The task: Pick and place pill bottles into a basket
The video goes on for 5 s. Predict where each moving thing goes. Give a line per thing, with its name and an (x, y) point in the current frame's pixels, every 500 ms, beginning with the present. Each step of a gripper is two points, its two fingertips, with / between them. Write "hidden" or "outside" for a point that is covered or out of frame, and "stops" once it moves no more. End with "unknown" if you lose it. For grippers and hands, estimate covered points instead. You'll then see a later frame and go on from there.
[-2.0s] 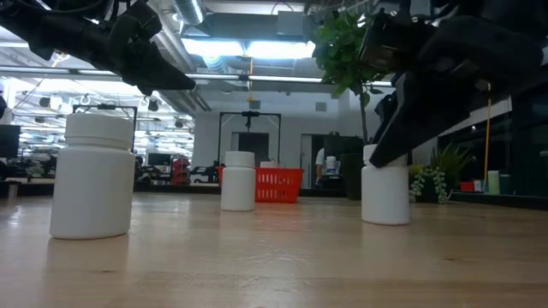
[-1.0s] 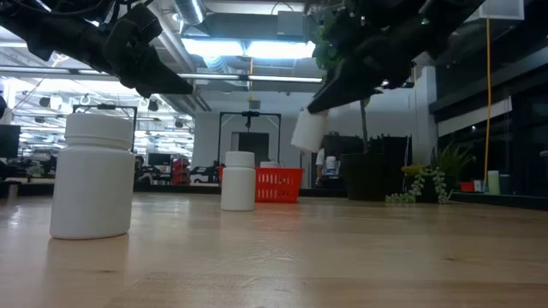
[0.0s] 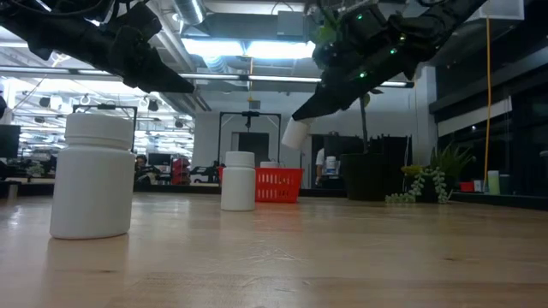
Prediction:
white pill bottle: (297, 133) (290, 151) (290, 166) (290, 175) (290, 180) stops
robot's right gripper: (293, 126)/(294, 126) (284, 143)/(287, 142) (282, 161)/(285, 160) (283, 175)/(286, 173) (283, 174)/(288, 170) (281, 171)/(285, 167) (281, 171)/(285, 167) (282, 171)/(287, 167) (279, 168)/(286, 162) (267, 151)/(272, 146) (269, 116)/(269, 116)

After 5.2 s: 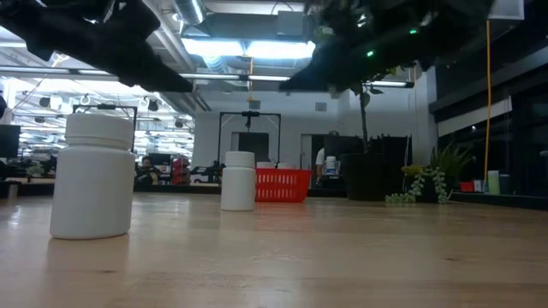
robot's left gripper: (192, 87)/(190, 85) (176, 56)/(156, 44) (136, 21)/(106, 5) outside outside outside outside outside outside outside outside
robot's right gripper: (280, 94)/(281, 94) (303, 70)/(304, 71) (303, 70)/(304, 71) (308, 77)/(308, 78) (312, 66)/(312, 68) (319, 56)/(318, 59) (324, 53)/(323, 56) stops

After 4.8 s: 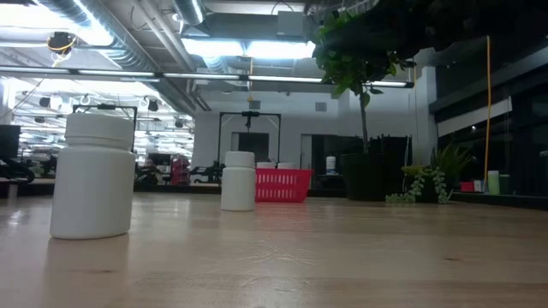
white pill bottle: hidden hidden hidden (165, 89) (192, 99) (227, 117) (241, 132) (245, 143) (247, 152) (245, 157) (244, 162)
robot's left gripper: outside outside outside (132, 72)/(118, 65) (203, 92)/(196, 87) (229, 105)/(226, 103) (243, 129)/(241, 129) (246, 131)/(244, 130) (246, 144)/(244, 144) (246, 151)/(245, 152) (241, 152)/(241, 153)
robot's right gripper: (325, 54)/(323, 57) (325, 55)/(323, 57) (326, 62)/(325, 64) (328, 67)/(327, 70) (321, 87)/(320, 88) (324, 99)/(324, 99) (327, 115)/(327, 116) (327, 117)/(327, 117) (328, 118)/(328, 118) stops

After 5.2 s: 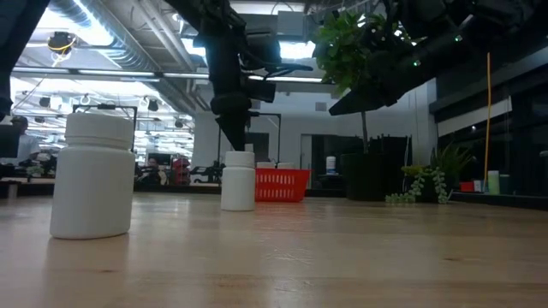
robot's left gripper: (241, 154)/(241, 155) (240, 158)/(240, 160) (240, 158)/(240, 160) (240, 158)/(240, 160) (239, 158)/(240, 160) (240, 160)/(240, 162) (240, 160)/(240, 162) (240, 159)/(240, 162) (224, 150)/(222, 154) (215, 111)/(213, 111) (192, 79)/(192, 79)

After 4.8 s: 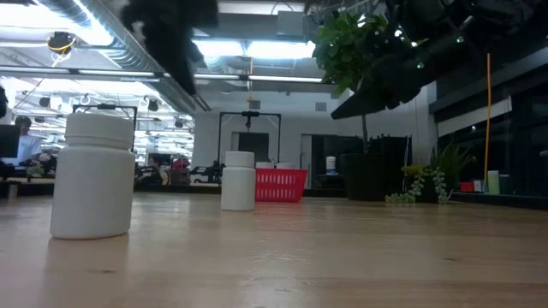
white pill bottle: (239, 181) (239, 181) (239, 181) (239, 181) (239, 181) (239, 181) (239, 181) (239, 181) (239, 181) (239, 181) (223, 167)
robot's left gripper: (193, 94)/(193, 94) (203, 100)/(202, 99) (211, 114)/(203, 108) (214, 115)/(206, 108) (221, 149)/(214, 149) (239, 155)/(231, 155) (245, 159)/(238, 159) (244, 167)/(236, 167) (247, 165)/(238, 166) (245, 165)/(239, 166) (231, 156)/(223, 157)
robot's right gripper: (332, 126)/(332, 126) (329, 120)/(328, 120) (328, 118)/(328, 118) stops

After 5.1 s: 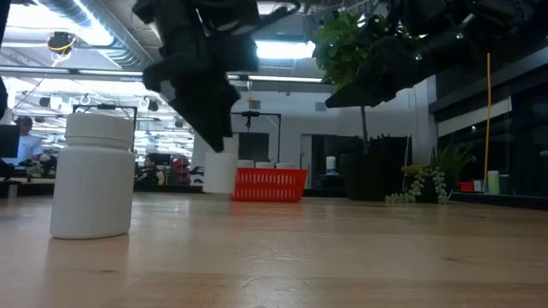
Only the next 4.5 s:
white pill bottle: (221, 165) (243, 144) (263, 127) (274, 127) (267, 140) (265, 153) (265, 160) (264, 167) (264, 176) (263, 179)
robot's left gripper: (229, 150)/(221, 151) (242, 118)/(236, 116) (269, 110)/(267, 110) (271, 114)/(270, 114) (269, 129)/(268, 130) (265, 142)/(265, 143) (266, 151)/(265, 153) (267, 160)/(266, 162) (265, 164)/(265, 166) (265, 164)/(264, 167)
robot's right gripper: (326, 114)/(326, 114) (326, 113)/(326, 114) (325, 111)/(325, 111) (322, 103)/(321, 104) (319, 96)/(319, 96) stops

